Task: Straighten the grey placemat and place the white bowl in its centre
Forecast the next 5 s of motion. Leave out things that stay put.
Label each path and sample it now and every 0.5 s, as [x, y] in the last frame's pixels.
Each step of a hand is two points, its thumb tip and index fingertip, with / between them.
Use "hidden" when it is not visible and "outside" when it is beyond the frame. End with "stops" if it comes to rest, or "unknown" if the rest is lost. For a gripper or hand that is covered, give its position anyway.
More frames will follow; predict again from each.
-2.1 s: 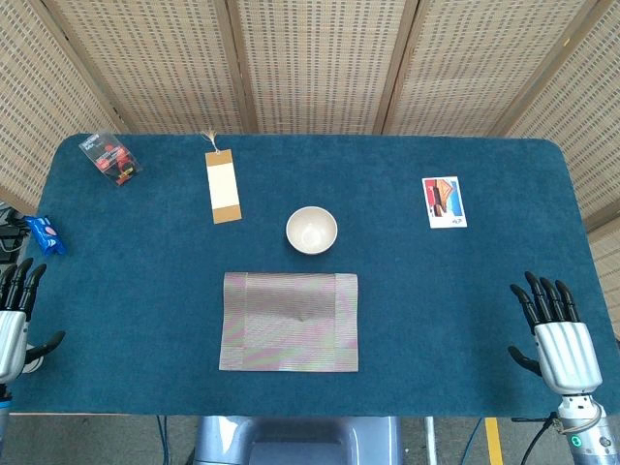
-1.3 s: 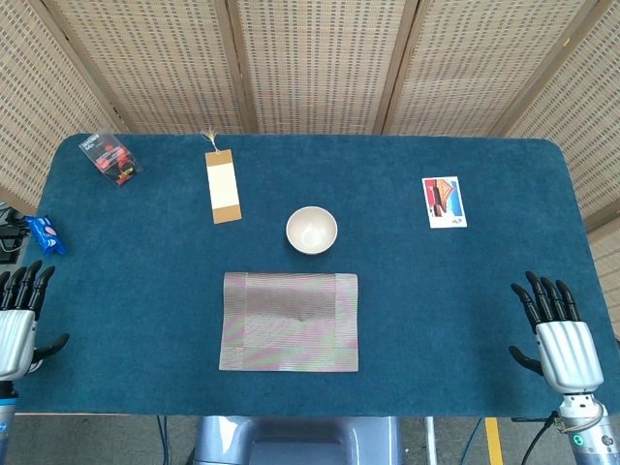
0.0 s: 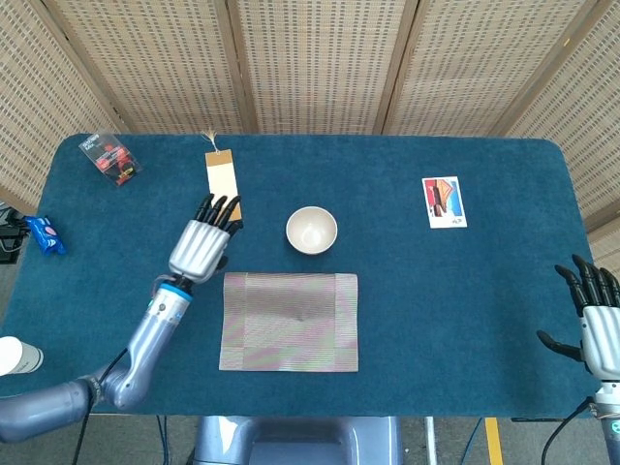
white bowl: [312, 231] [312, 231] [314, 231] [307, 226] [272, 211] [194, 207] [154, 225] [150, 232] [146, 234] stops
left robot hand: [227, 259]/[241, 224] [278, 246]/[292, 221] [297, 245]/[307, 229] [292, 239]/[300, 228] [258, 226]/[266, 214] [180, 224]/[187, 211] [140, 244]/[146, 230] [138, 270]/[145, 226] [152, 284]/[164, 232] [194, 320]/[216, 275] [220, 350]/[248, 314]
right robot hand: [538, 332]/[555, 265] [548, 328]/[570, 262] [557, 325]/[583, 258] [557, 325]/[585, 258] [552, 328]/[577, 260] [543, 332]/[564, 264] [531, 336]/[547, 269] [528, 340]/[544, 273] stops

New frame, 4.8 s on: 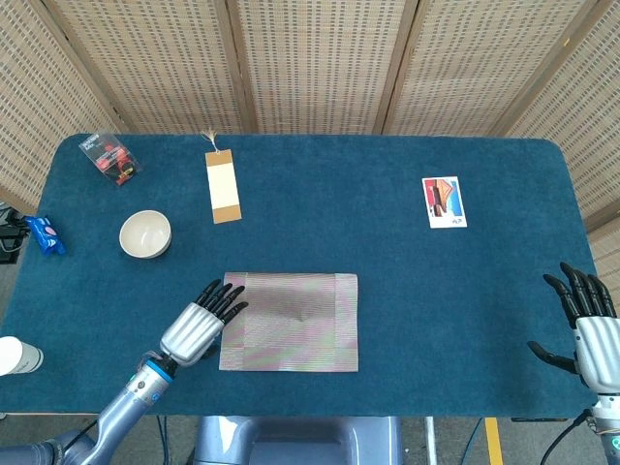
grey placemat: [290, 322] [290, 322] [290, 322] [291, 320] [293, 320] [292, 320] [290, 319] [289, 318] [288, 314] [286, 298] [293, 281]
left robot hand: [220, 344]/[247, 304] [221, 360]/[250, 327] [224, 361]/[250, 333] [233, 361]/[256, 338] [235, 360]/[254, 340] [231, 359]/[243, 342] [227, 356]/[235, 342] [226, 336]/[234, 321] [224, 270]/[231, 255] [221, 208]/[227, 187] [208, 207]/[213, 161]
right robot hand: [529, 343]/[544, 275] [527, 343]/[542, 276] [525, 345]/[539, 277] [524, 346]/[538, 279] [523, 346]/[537, 279] [521, 348]/[535, 280] [520, 349]/[533, 281] [523, 348]/[536, 280] [530, 341]/[545, 275] [535, 335]/[553, 269] [532, 334]/[547, 268]

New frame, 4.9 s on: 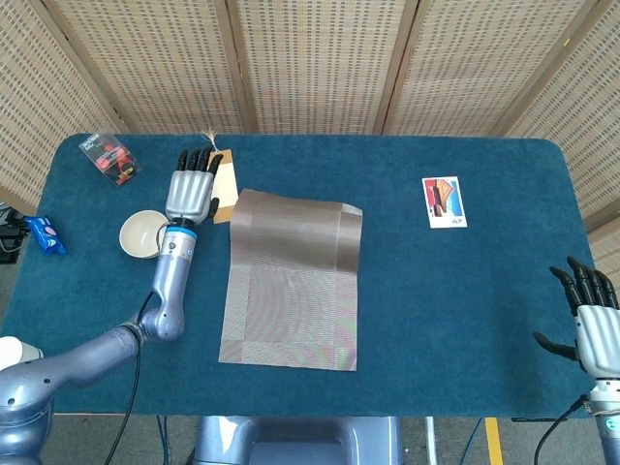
left robot hand: [217, 200]/[222, 155] [174, 235]/[175, 188] [121, 284]/[118, 235] [86, 319]/[80, 269] [78, 326]/[72, 277] stops
right robot hand: [534, 333]/[550, 267] [524, 337]/[536, 271] [518, 339]/[529, 273] [489, 355]/[489, 291] [419, 389]/[398, 329] [385, 385]/[363, 329] [362, 381]/[341, 330] [352, 377]/[333, 329] [343, 368]/[330, 329] [343, 357]/[332, 329] [348, 357]/[342, 338]

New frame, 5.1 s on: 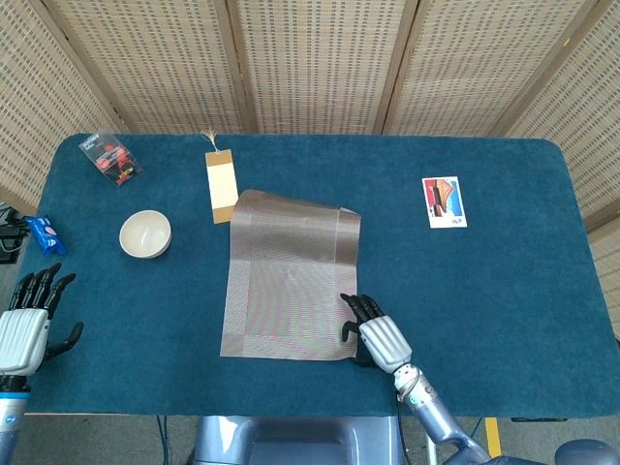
grey placemat: [292, 277] [292, 277] [293, 278] [314, 284] [356, 294] [393, 280] [403, 288] stops
left robot hand: [81, 323]/[76, 275] [82, 323]/[76, 275] [82, 323]/[76, 275] [84, 323]/[78, 276] [89, 325]/[84, 277] [90, 324]/[86, 277] [91, 324]/[87, 276] [118, 310]/[116, 255] [184, 277]/[198, 223] [251, 272]/[276, 225] [281, 265]/[301, 228]
right robot hand: [350, 357]/[344, 340] [349, 356]/[346, 343] [352, 356]/[349, 345] [386, 345]/[384, 335] [449, 319]/[450, 310] [489, 270]/[492, 265] [508, 284]/[524, 216] [513, 310]/[536, 241] [522, 320]/[551, 249] [536, 314]/[573, 242] [541, 312]/[583, 238]

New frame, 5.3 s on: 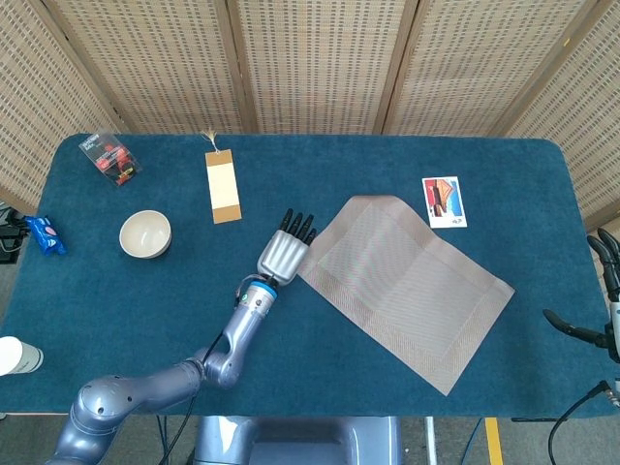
grey placemat: [403, 288] [404, 288] [407, 289] [409, 290] [395, 292] [375, 295] [353, 303] [344, 314] [342, 317] stops
left robot hand: [298, 262]/[316, 230] [309, 262]/[324, 234] [317, 263]/[330, 241] [321, 264]/[331, 249] [304, 271]/[313, 257] [282, 285]/[291, 271] [264, 315]/[275, 301] [260, 345]/[273, 333] [252, 353]/[273, 330] [218, 330]/[243, 290] [168, 286]/[177, 249]
right robot hand: [543, 311]/[588, 236] [545, 311]/[591, 236] [545, 311]/[591, 237] [544, 314]/[590, 238] [541, 316]/[586, 241] [535, 319]/[576, 245] [524, 322]/[560, 249] [520, 323]/[554, 250] [518, 324]/[550, 251] [514, 326]/[543, 253] [509, 329]/[535, 257]

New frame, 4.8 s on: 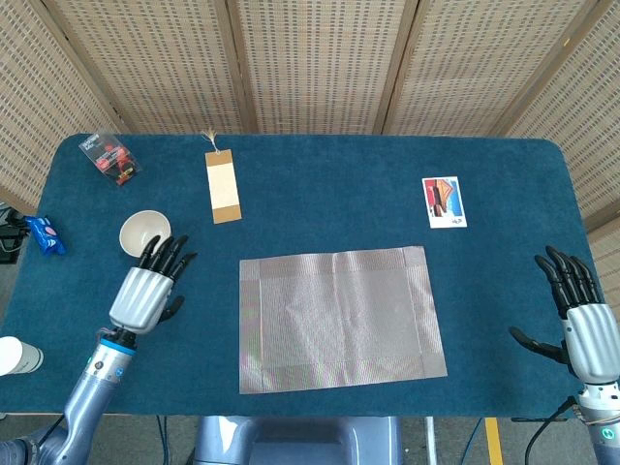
white bowl: [145, 234] [145, 234] [145, 234] [145, 234] [151, 229] [167, 227] [201, 227] [256, 259] [309, 285] [336, 292] [336, 300]
left robot hand: [183, 296]/[196, 254] [145, 271]/[149, 242] [124, 265]/[124, 239] [131, 254]/[137, 236] [146, 248]/[152, 236] [157, 245]/[162, 231] [182, 246]/[190, 232] [241, 267]/[251, 252] [297, 293]/[308, 278] [317, 308]/[327, 297] [281, 313]/[306, 280]

